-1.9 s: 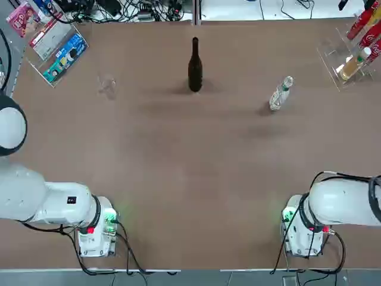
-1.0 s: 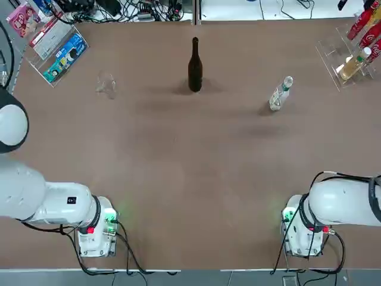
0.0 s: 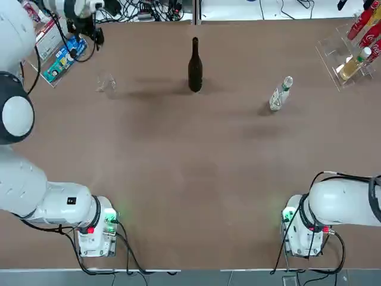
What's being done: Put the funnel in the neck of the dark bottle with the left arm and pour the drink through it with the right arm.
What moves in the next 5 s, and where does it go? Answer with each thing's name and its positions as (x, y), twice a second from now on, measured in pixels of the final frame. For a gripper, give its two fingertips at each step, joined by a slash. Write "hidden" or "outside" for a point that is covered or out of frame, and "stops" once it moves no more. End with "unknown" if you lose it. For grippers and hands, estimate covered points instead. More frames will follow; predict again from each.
clear funnel: (107, 85) (107, 85) (107, 85) (107, 85) (107, 85) (106, 79) (107, 61) (126, 37) (148, 26) (170, 15) (187, 17)
left gripper: (98, 50)/(102, 41) (101, 61)/(106, 52) (105, 72)/(110, 63) (108, 81)/(113, 72) (106, 80)/(111, 74) (105, 74)/(109, 69) (106, 56)/(110, 52) (115, 35)/(120, 30) (135, 24)/(140, 19) (155, 14)/(160, 9) (174, 19)/(177, 13)
right gripper: (338, 7)/(339, 10) (338, 7)/(339, 10) (338, 7)/(339, 10) (338, 7)/(339, 10) (338, 7)/(339, 10) (338, 7)/(339, 10) (340, 9)/(342, 14) (348, 18)/(349, 23) (349, 30)/(349, 38) (351, 42)/(348, 54) (324, 56)/(325, 72)

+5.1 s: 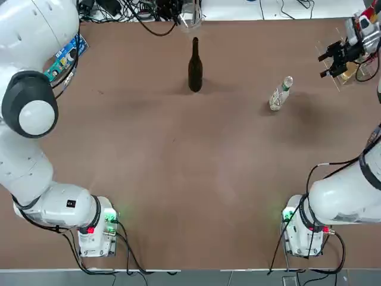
clear funnel: (190, 18) (193, 15) (194, 15) (194, 15) (194, 16) (194, 17) (195, 18) (195, 21) (194, 22) stops
left gripper: (177, 20)/(181, 14) (180, 19)/(183, 12) (181, 20)/(184, 12) (181, 20)/(184, 13) (182, 21)/(185, 14) (182, 22)/(185, 14) (182, 23)/(185, 15) (183, 26)/(186, 18) (182, 26)/(185, 18) (182, 29)/(186, 21) (182, 30)/(189, 21)
right gripper: (318, 59)/(321, 76) (302, 72)/(305, 90) (295, 79)/(298, 98) (290, 85)/(293, 104) (286, 88)/(289, 107) (284, 88)/(286, 107) (281, 88)/(284, 107) (278, 88)/(280, 107) (277, 88)/(279, 105) (277, 91)/(277, 103) (277, 91)/(277, 102)

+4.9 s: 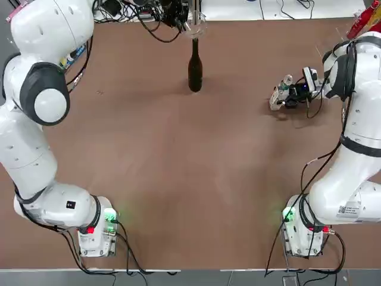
clear plastic drink bottle: (280, 94) (280, 92) (280, 92) (284, 85) (288, 79) (292, 67) (295, 47) (296, 33) (292, 25) (289, 18) (285, 12)
left gripper: (183, 30)/(188, 21) (174, 30)/(193, 21) (168, 25)/(185, 10) (164, 31)/(178, 21) (160, 36)/(170, 31) (167, 42)/(171, 39) (177, 44)/(178, 32) (184, 46)/(184, 28) (187, 46)/(189, 27) (191, 45)/(193, 27) (194, 45)/(197, 28)
right gripper: (277, 91)/(277, 102) (277, 91)/(277, 101) (277, 90)/(278, 99) (281, 84)/(281, 93) (284, 77)/(285, 86) (289, 66)/(289, 74) (292, 47)/(292, 55) (292, 32)/(291, 40) (288, 24)/(287, 31) (284, 15)/(283, 23) (280, 8)/(279, 15)

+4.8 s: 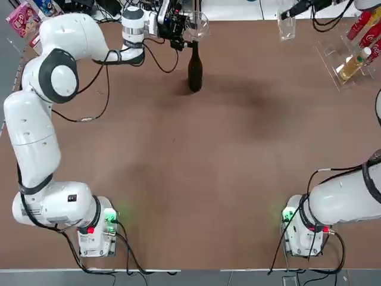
clear plastic drink bottle: (286, 13) (282, 9) (276, 8) (268, 10) (256, 16) (244, 23) (230, 35) (220, 42) (209, 46) (204, 53) (202, 55)
left gripper: (193, 45)/(196, 27) (194, 46)/(198, 30) (195, 45)/(199, 33) (195, 44)/(198, 35) stops
right gripper: (282, 10)/(281, 17) (277, 6)/(276, 12) (270, 3)/(269, 10) (262, 4)/(260, 11) (250, 9)/(249, 17) (238, 16)/(236, 24) (224, 27)/(223, 37) (214, 35)/(213, 46) (204, 38)/(202, 48) (207, 46)/(196, 53) (208, 51)/(194, 56)

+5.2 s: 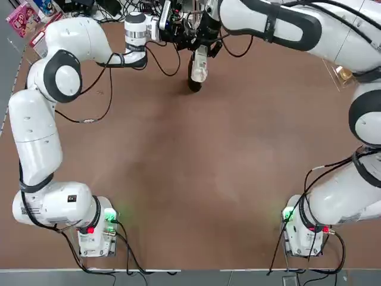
clear plastic drink bottle: (201, 56) (199, 56) (199, 55) (199, 54) (198, 54) (198, 49) (209, 36) (228, 21) (256, 7) (276, 10) (292, 21)
left gripper: (195, 43)/(198, 36) (195, 43)/(198, 36) (195, 43)/(198, 36) (195, 43)/(198, 36) (195, 43)/(198, 36) (195, 43)/(198, 36) (194, 46)/(197, 32) (190, 47)/(193, 29) (176, 48)/(180, 29) (152, 46)/(159, 29) (130, 41)/(137, 26)
right gripper: (208, 52)/(193, 56) (207, 53)/(192, 57) (207, 52)/(192, 56) (206, 51)/(192, 55) (205, 51)/(191, 55) (205, 47)/(191, 51) (215, 31)/(202, 36) (233, 14)/(220, 20) (258, 1)/(248, 8) (275, 6)/(271, 14) (290, 21)/(289, 29)

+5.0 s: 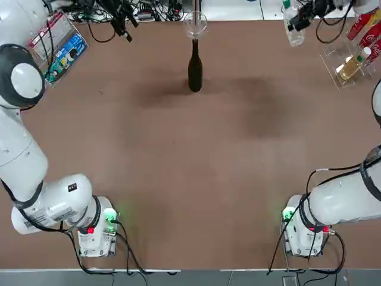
clear plastic drink bottle: (292, 21) (293, 40) (291, 60) (286, 81) (283, 90) (282, 94) (281, 96) stops
left gripper: (130, 41)/(137, 26) (117, 30)/(127, 28) (104, 20)/(115, 23) (94, 12)/(103, 15) (86, 13)/(94, 10) (79, 14)/(87, 7) (73, 13)/(80, 6) stops
right gripper: (290, 21)/(289, 29) (289, 40)/(290, 49) (286, 61)/(286, 70) (281, 80)/(281, 88) (279, 88)/(279, 97) (278, 91)/(278, 101) (277, 93)/(277, 103) (278, 92)/(279, 104) (281, 87)/(284, 105) (288, 83)/(290, 102) (302, 75)/(305, 91)

